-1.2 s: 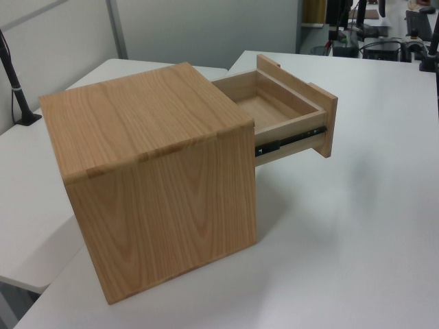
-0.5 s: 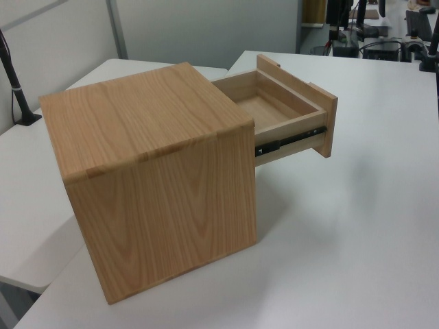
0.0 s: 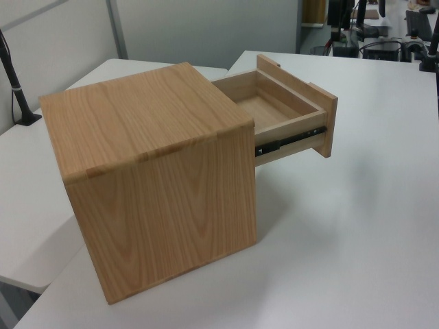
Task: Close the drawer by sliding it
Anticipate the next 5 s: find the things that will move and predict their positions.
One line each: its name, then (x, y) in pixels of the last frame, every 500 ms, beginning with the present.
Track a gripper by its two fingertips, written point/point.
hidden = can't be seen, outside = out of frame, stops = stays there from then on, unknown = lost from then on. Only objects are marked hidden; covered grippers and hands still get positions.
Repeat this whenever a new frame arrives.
wooden drawer: (269, 112) (269, 112) (269, 112) (269, 112) (269, 112) (269, 112) (269, 112) (264, 114) (246, 118) (222, 125) (203, 130)
black robot gripper: (335, 41)/(346, 29) (335, 41)/(346, 29) (331, 47)/(345, 32) (327, 54)/(345, 36) (332, 56)/(342, 45) (336, 67)/(341, 63) (325, 89)/(328, 87) (307, 107)/(310, 105) (288, 120)/(291, 118) (267, 130)/(270, 128) (251, 139)/(254, 137)

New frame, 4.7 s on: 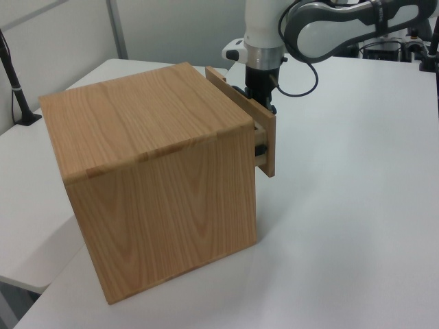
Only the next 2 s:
wooden drawer: (211, 127) (196, 132) hidden hidden hidden
black robot gripper: (259, 134)/(261, 132) (244, 143)/(247, 141) (244, 138)/(247, 136) (277, 101)/(281, 100) (324, 65)/(327, 62)

